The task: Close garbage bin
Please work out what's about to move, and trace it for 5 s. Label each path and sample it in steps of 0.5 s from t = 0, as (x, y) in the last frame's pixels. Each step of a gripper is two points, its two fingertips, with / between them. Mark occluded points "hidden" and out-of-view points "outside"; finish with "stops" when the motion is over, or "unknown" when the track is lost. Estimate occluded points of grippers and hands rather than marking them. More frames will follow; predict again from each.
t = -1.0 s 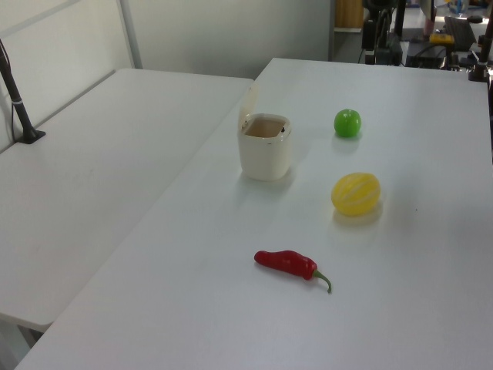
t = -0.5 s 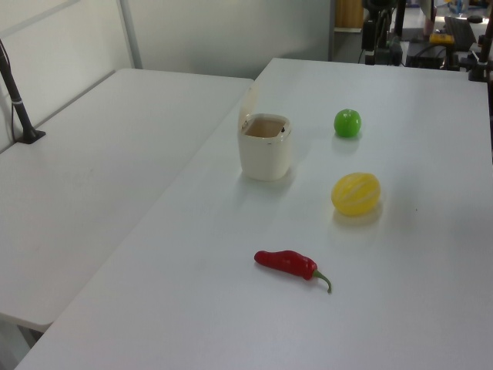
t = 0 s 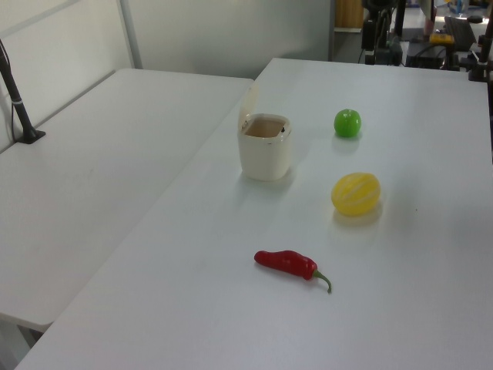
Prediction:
white garbage bin lid: (249, 107) (249, 107) (249, 107) (249, 107) (249, 107) (249, 107) (249, 107) (251, 108) (259, 114) (263, 123) (264, 126)
gripper: (381, 48)/(370, 64) (377, 59)/(371, 67) (372, 64)/(372, 64) (332, 60)/(332, 60) (280, 51)/(280, 51) (247, 58)/(247, 58) (237, 73)/(237, 73) (245, 89)/(245, 89) (266, 105)/(265, 105) (272, 120)/(272, 121) (273, 125)/(273, 125)

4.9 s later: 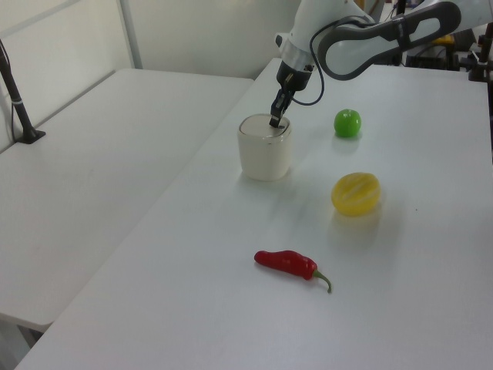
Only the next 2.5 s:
gripper: (273, 125)/(273, 125) (273, 126)/(273, 126) (272, 114)/(272, 114) (309, 78)/(309, 78) (362, 67)/(361, 68) (378, 65)/(371, 78)

